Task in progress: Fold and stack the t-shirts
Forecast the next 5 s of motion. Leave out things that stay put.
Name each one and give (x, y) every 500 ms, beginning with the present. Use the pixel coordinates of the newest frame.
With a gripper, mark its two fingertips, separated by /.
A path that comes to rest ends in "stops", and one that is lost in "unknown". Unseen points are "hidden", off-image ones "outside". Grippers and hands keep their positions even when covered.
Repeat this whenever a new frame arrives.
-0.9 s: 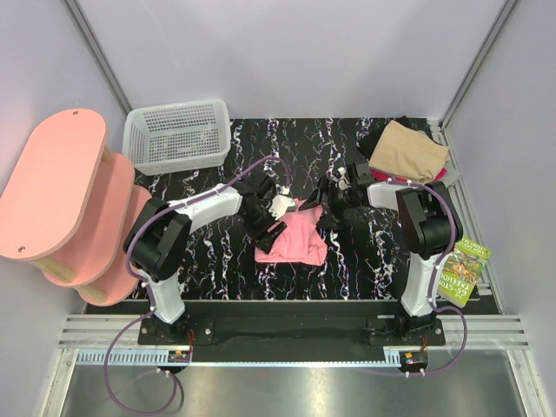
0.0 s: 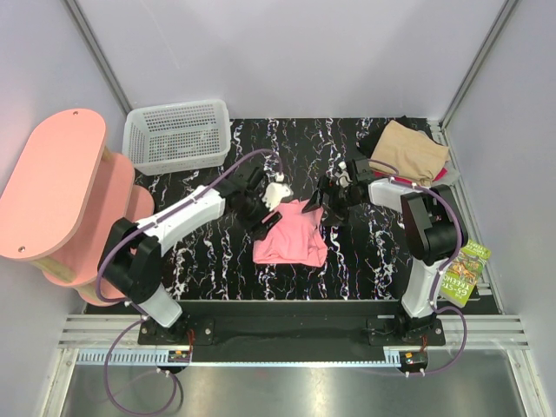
pink t-shirt: (291, 235) (289, 237) (288, 241) (285, 244) (289, 232) (302, 202) (314, 174) (350, 150) (394, 139) (407, 145) (414, 154)
robot's left gripper: (255, 224)/(265, 239) (266, 226)/(275, 240) (259, 246)/(268, 262) (260, 249)/(268, 264) (259, 246)/(267, 262) (226, 197)/(240, 213) (199, 213)/(216, 228) stops
robot's right gripper: (304, 213)/(322, 225) (298, 218)/(314, 229) (292, 225)/(307, 235) (279, 233)/(292, 241) (286, 243)/(286, 243) (304, 209)/(304, 209) (312, 172)/(312, 172) (353, 146)/(354, 146) (390, 125)/(390, 125) (418, 142)/(418, 142) (422, 155)/(433, 179)

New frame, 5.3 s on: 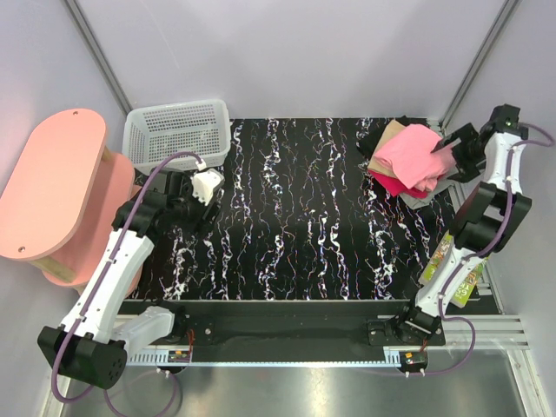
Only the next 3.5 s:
robot's right gripper: (434, 153)/(448, 177) (429, 99)/(441, 124) (392, 145)/(401, 168) (403, 100)/(410, 124) (393, 121)/(397, 144) (388, 112)/(394, 135) (375, 137)/(383, 159) (371, 112)/(379, 133)

